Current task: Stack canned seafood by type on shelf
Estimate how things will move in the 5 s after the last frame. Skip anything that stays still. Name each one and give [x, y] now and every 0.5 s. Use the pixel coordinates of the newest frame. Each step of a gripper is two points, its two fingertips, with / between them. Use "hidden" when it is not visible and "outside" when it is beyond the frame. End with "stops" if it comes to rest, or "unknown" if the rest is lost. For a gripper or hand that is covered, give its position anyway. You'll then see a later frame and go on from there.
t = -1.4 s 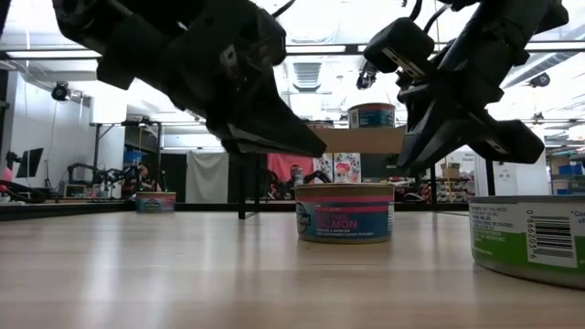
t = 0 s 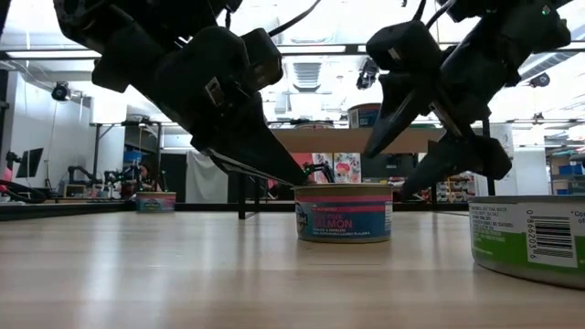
blue and pink salmon can: [344, 213] [324, 205] [305, 198] [289, 192] [288, 192] [287, 192] [286, 188] [295, 153] [353, 67] [370, 52] [377, 50]
robot's left gripper: [297, 193]/[297, 193] [292, 200]/[292, 200] [271, 227]/[271, 227] [272, 221]/[272, 221] [242, 164]/[242, 164] [232, 114]/[232, 114] [233, 109]/[233, 109] [230, 110]/[230, 110] [228, 105]/[228, 105] stops
robot's right gripper: [366, 176]/[398, 208] [353, 209]/[393, 246] [344, 195]/[383, 237] [343, 173]/[376, 214] [325, 139]/[339, 148] [303, 158]/[316, 166] [285, 196]/[297, 197] [297, 165]/[303, 168] [361, 29]/[364, 44] [389, 26]/[390, 28] [378, 56]/[377, 51]

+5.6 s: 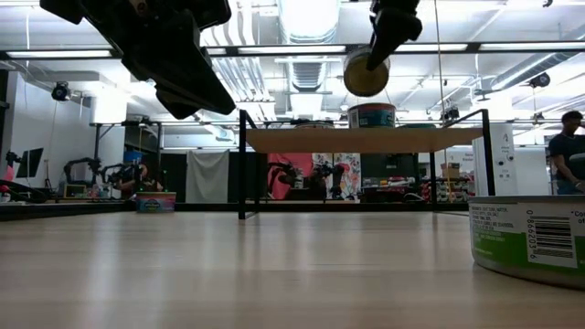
blue and pink salmon can: [367, 72] [371, 80] [373, 85] [371, 85] [370, 88] [370, 94] stops
green tuna can: [565, 241] [565, 241] [565, 241] [565, 241] [565, 241] [565, 241] [565, 241] [565, 241] [565, 241] [517, 236] [438, 228]
robot's left gripper: [229, 105]/[229, 105] [229, 105]/[229, 105] [229, 105]/[229, 105] [231, 107]/[231, 107] [232, 107]/[232, 107] [231, 109]/[231, 109] [191, 134]/[191, 134] [117, 130]/[117, 130] [167, 107]/[167, 107] [188, 105]/[188, 105] [205, 90]/[205, 90]
robot's right gripper: [370, 77]/[369, 71] [375, 89]/[374, 82] [377, 96]/[375, 88] [376, 98]/[376, 89] [376, 99]/[377, 90] [372, 83]/[378, 81] [369, 4]/[377, 29] outside/[419, 1] [526, 107]/[525, 109] [553, 241]/[553, 242] [404, 227]/[404, 227]

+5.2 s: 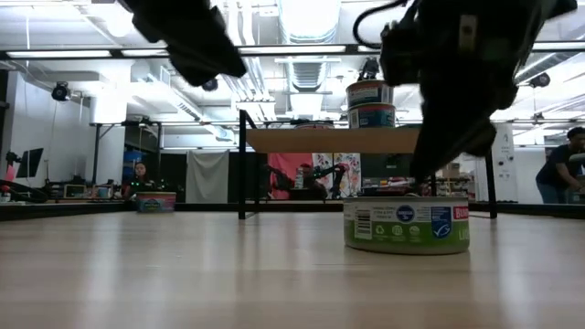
robot's left gripper: [241, 67]/[241, 67] [267, 75]/[267, 75] [340, 106]/[340, 106] [347, 147]/[347, 147] [323, 156]/[323, 156] [339, 149]/[339, 149] [355, 151]/[355, 151] [359, 180]/[359, 180] [349, 191]/[349, 191] [345, 196]/[345, 196] [342, 200]/[342, 200]
robot's right gripper: [414, 194]/[414, 194] [472, 148]/[472, 148] [459, 189]/[459, 189] [457, 187]/[458, 187] [458, 189]/[458, 190] [454, 195]/[463, 202] [445, 200]/[479, 225] [417, 185]/[460, 219] [415, 182]/[458, 219] [424, 185]/[464, 221] [417, 178]/[458, 218]

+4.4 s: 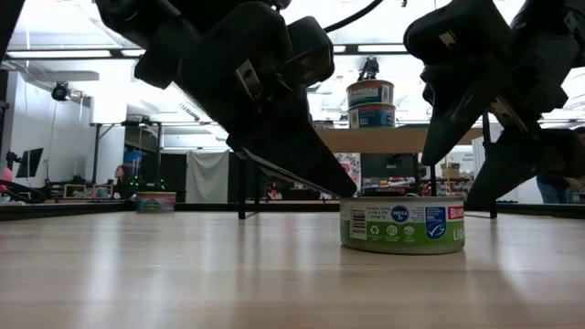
green tuna can: [402, 225] [400, 223] [398, 220] [394, 208] [391, 195] [383, 186] [379, 156] [387, 46] [374, 14] [363, 6] [344, 2]
robot's left gripper: [346, 195]/[346, 195] [342, 199]/[342, 199] [341, 202]/[341, 202] [337, 206]/[337, 206] [338, 206]/[338, 206] [335, 210]/[335, 210] [303, 187]/[303, 187] [288, 15]/[288, 15] outside outside outside
robot's right gripper: [426, 186]/[466, 223] [417, 177]/[459, 218] [419, 182]/[461, 222] [418, 185]/[459, 228] [406, 170]/[440, 215] [365, 186]/[396, 234] [391, 177]/[403, 196] [388, 51]/[395, 72] [361, 4]/[366, 25] [371, 8]/[377, 21] [343, 2]/[347, 15]

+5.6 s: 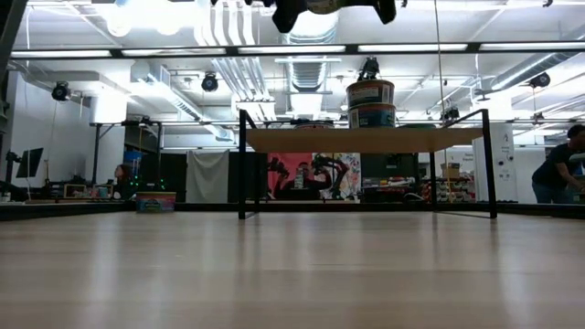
green tuna can: [323, 1] [321, 1] [311, 20] [296, 88] [300, 96] [308, 101] [309, 109] [309, 110] [313, 112] [312, 115] [312, 118]
robot's left gripper: outside outside [304, 24]/[305, 12] [290, 90]/[294, 80] [294, 94]/[298, 84] [301, 100]/[306, 90] [302, 108]/[307, 98] [301, 111]/[308, 99] [298, 114]/[307, 98] [294, 119]/[304, 105] [290, 103]/[299, 88]
robot's right gripper: outside/[330, 10] outside/[327, 11] outside/[337, 27] [329, 13]/[345, 41] [332, 19]/[348, 45] stops

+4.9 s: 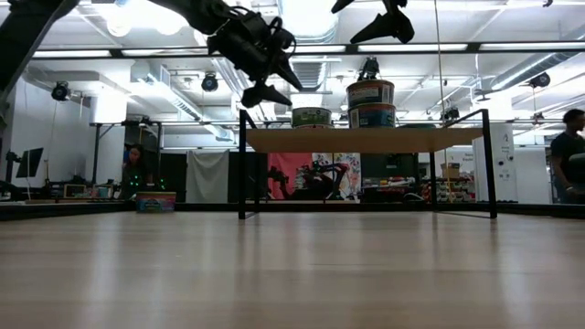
robot's left gripper: [291, 101]/[300, 86] [278, 118]/[288, 111] [281, 119]/[287, 115] [287, 117]/[292, 113] [271, 114]/[275, 111] [207, 129]/[208, 129] [164, 178]/[164, 178] [159, 193]/[159, 193] [155, 194]/[155, 194] [159, 189]/[159, 189] [156, 166]/[156, 166]
robot's right gripper: [333, 22]/[350, 48] [334, 23]/[351, 49] [334, 25]/[351, 50] [334, 24]/[351, 50] [337, 28]/[354, 54] [339, 32]/[356, 55] [340, 33]/[357, 55] [342, 38]/[358, 57] stops

